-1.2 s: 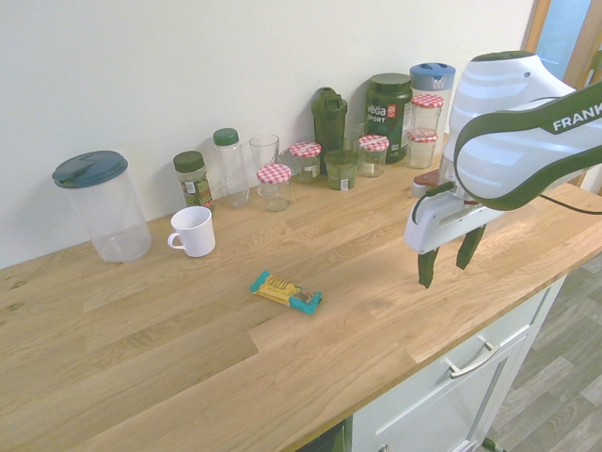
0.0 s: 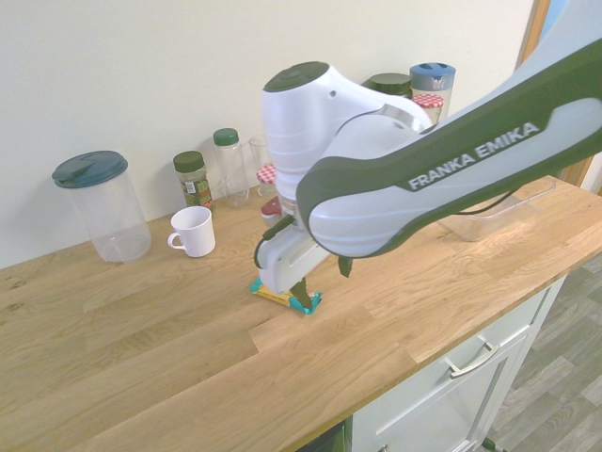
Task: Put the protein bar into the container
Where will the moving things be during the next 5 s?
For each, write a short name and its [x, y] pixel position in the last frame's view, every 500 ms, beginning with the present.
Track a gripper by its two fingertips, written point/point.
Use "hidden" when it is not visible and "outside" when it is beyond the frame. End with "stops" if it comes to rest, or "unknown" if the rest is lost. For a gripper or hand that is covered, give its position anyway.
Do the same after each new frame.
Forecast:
yellow and teal protein bar: [286, 293] [286, 293] [286, 293] [286, 293] [286, 293] [288, 288] [313, 253] [394, 156] [449, 157] [463, 171] [460, 171]
robot gripper: [309, 308]/[345, 276] [290, 313]/[324, 280] [280, 315]/[310, 283] [280, 313]/[307, 285] [280, 311]/[304, 287] [283, 303]/[303, 283] [310, 264]/[326, 249] [391, 169]/[410, 155] [445, 166]/[462, 157] [459, 179]/[476, 172] [456, 180]/[473, 172]

